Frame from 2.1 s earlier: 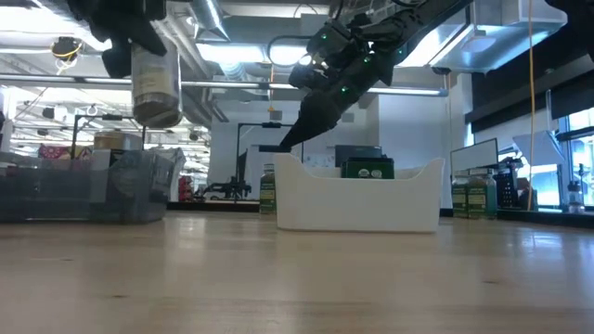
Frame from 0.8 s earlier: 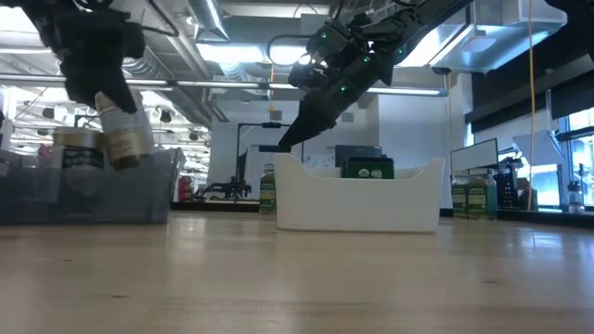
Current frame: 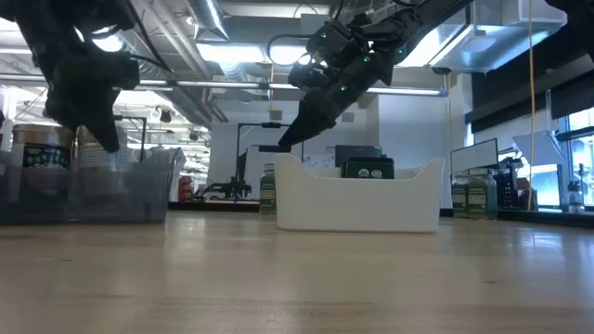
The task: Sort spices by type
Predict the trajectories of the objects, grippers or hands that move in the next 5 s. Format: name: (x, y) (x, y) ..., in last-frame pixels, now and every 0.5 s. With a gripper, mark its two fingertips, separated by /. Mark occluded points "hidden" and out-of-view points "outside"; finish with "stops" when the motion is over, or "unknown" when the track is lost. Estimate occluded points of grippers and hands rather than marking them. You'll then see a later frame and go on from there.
glass spice bottle with green label and cap: (270, 190) (270, 190) (270, 190) (270, 190) (270, 190) (270, 190) (270, 190) (270, 190) (269, 179) (268, 165) (263, 144)
robot's left gripper: (107, 156)/(115, 151) (121, 138)/(130, 129) (189, 93)/(196, 82) (197, 111)/(208, 105) (207, 125)/(221, 119) (240, 140)/(258, 135) (266, 156)/(285, 156) (263, 164)/(283, 163) (268, 169)/(287, 169) (275, 165)/(286, 165) (269, 117)/(278, 114)
robot's right gripper: (280, 145)/(283, 146) (280, 145)/(283, 146) (281, 146)/(287, 143) (287, 137)/(297, 137) (285, 149)/(297, 151) (298, 141)/(306, 139) (328, 156)/(336, 159) stops

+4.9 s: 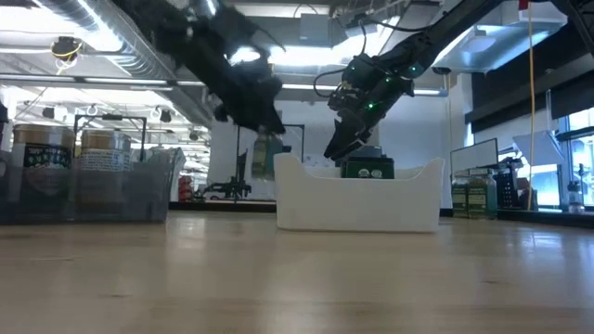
glass spice bottle with green label and cap: (266, 154) (225, 100) (117, 34) hidden hidden hidden hidden hidden hidden hidden hidden
robot's left gripper: (272, 130)/(282, 128) (242, 72)/(245, 60) (164, 32)/outside outside outside outside outside outside outside outside outside

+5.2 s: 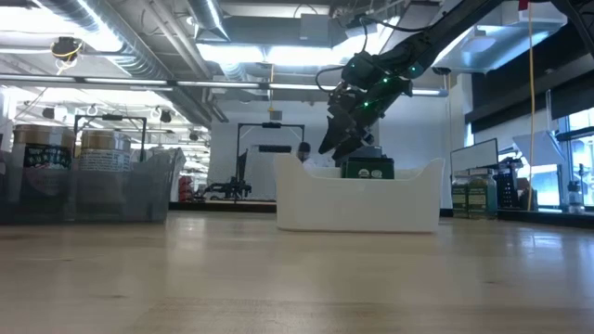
glass spice bottle with green label and cap: hidden hidden hidden hidden hidden hidden hidden hidden (32, 11) (111, 31) (182, 85)
robot's left gripper: outside outside outside outside outside outside outside outside outside (147, 37)/(133, 18) (202, 93)/(200, 81)
robot's right gripper: (320, 151)/(334, 157) (320, 152)/(333, 157) (320, 151)/(333, 157) (320, 151)/(332, 157) (320, 151)/(332, 157) (321, 152)/(332, 158) (321, 152)/(332, 158) (322, 152)/(333, 158) (317, 150)/(328, 158) (295, 138)/(300, 149) (276, 108)/(272, 126)

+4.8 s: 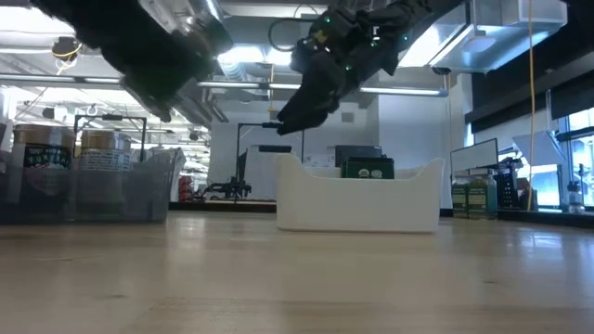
glass spice bottle with green label and cap: (175, 67) (198, 122) (213, 135) (223, 143) (227, 148) (226, 156) (221, 164) (220, 175) (220, 177) (220, 177) (215, 153)
robot's left gripper: (194, 74)/(189, 61) (211, 126)/(211, 120) (234, 147)/(235, 141) (236, 146)/(238, 140) (237, 147)/(239, 140) (216, 136)/(213, 121) (185, 137)/(179, 121) (192, 131)/(187, 116) (224, 124)/(216, 105) (239, 142)/(233, 130) (246, 135)/(242, 127)
robot's right gripper: (278, 118)/(278, 132) (283, 126)/(272, 144) (271, 120)/(258, 134) (253, 117)/(244, 130) (242, 111)/(238, 120) (241, 114)/(236, 122) (222, 141)/(222, 148) (218, 125)/(218, 136) (285, 104)/(271, 119) (284, 122)/(269, 136) (290, 127)/(273, 140)

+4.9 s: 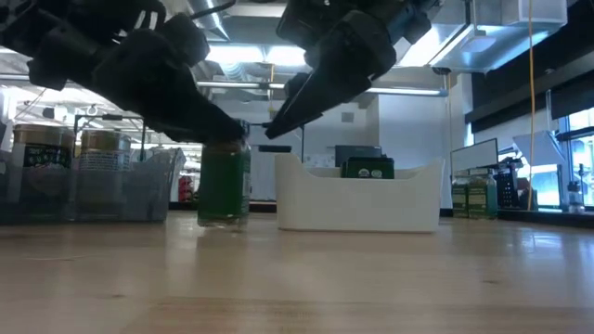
glass spice bottle with green label and cap: (225, 174) (178, 65) hidden hidden hidden hidden hidden hidden hidden hidden hidden
robot's left gripper: (246, 141)/(242, 133) (202, 40)/(188, 13) outside outside outside outside outside (95, 36)/outside (154, 76)/(172, 76) (174, 100)/(193, 102) (157, 111)/(176, 117)
robot's right gripper: (286, 124)/(270, 137) (293, 130)/(276, 143) (279, 118)/(267, 134) (266, 105)/(257, 124) (251, 112)/(257, 120) (244, 106)/(254, 115) (244, 107)/(255, 116) (252, 109)/(256, 119) (303, 98)/(301, 103) (313, 143)/(319, 144) (318, 152)/(323, 150)

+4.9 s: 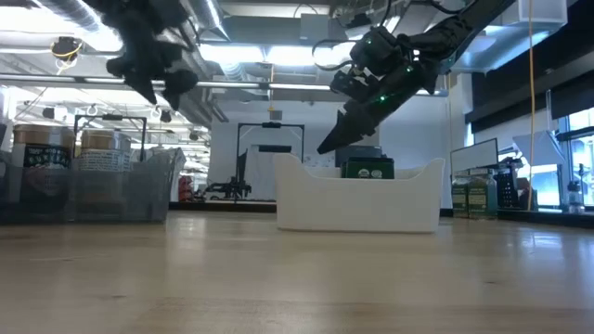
robot's left gripper: (157, 104)/(176, 110) (157, 142)/(176, 147) (148, 153)/(165, 162) (142, 161)/(154, 173) (141, 167)/(151, 179) (151, 176)/(163, 185) (144, 164)/(159, 172) (137, 169)/(154, 177) (140, 182)/(157, 189) (143, 193)/(157, 199) (174, 162)/(181, 166)
robot's right gripper: (318, 151)/(323, 150) (325, 158)/(327, 155) stops

